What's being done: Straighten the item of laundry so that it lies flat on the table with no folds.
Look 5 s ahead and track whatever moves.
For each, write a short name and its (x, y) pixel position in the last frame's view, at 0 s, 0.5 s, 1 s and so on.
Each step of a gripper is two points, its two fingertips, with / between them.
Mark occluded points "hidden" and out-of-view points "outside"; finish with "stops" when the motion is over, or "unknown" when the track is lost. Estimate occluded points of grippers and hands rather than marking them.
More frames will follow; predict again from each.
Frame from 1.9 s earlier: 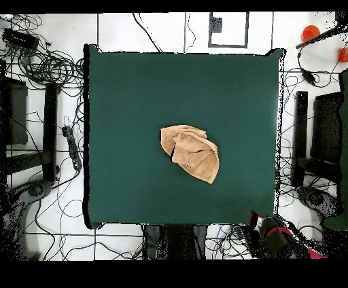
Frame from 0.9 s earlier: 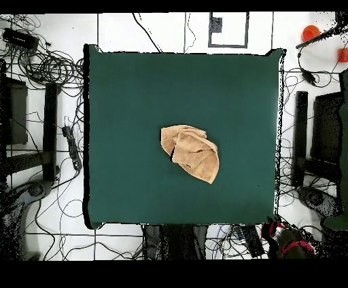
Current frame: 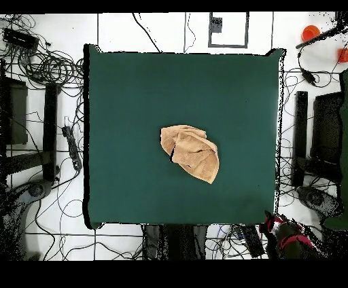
gripper: (269, 213)/(279, 217) (262, 208)/(272, 211) (254, 204)/(265, 206) (252, 204)/(263, 205) (252, 205)/(263, 207) (251, 208)/(263, 209) (248, 207)/(260, 209) (245, 207)/(256, 208) (239, 204)/(250, 205) (232, 203)/(243, 203) (231, 202)/(242, 202)

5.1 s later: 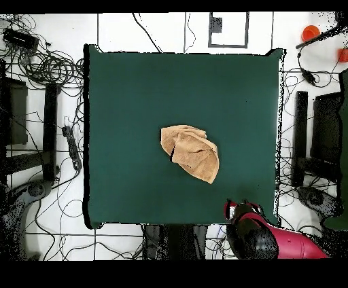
gripper: (231, 201)/(242, 202) (229, 199)/(240, 199) (226, 196)/(237, 197) (225, 196)/(236, 196) (221, 193)/(232, 194) (220, 192)/(231, 193) (218, 194)/(229, 194) (214, 194)/(225, 194) (208, 192)/(219, 192) stops

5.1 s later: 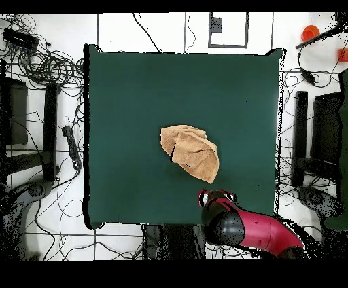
gripper: (207, 191)/(218, 192) (202, 194)/(213, 194) (187, 195)/(198, 194) (184, 197)/(194, 196) (188, 196)/(198, 195) (190, 194)/(200, 193) (190, 193)/(201, 192) (189, 192)/(200, 191) (188, 190)/(198, 189) stops

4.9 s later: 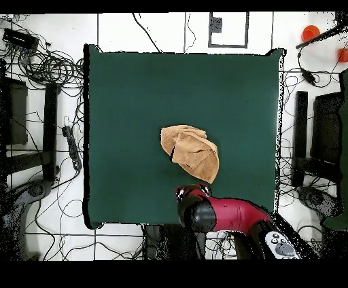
gripper: (186, 188)/(196, 187) (186, 189)/(197, 187) (186, 189)/(196, 188) (186, 189)/(196, 187) (185, 187)/(196, 185) (185, 185)/(195, 183) (185, 184)/(195, 182) (187, 181)/(197, 179) (187, 176)/(198, 175) (186, 175)/(196, 173) (185, 175)/(196, 173)

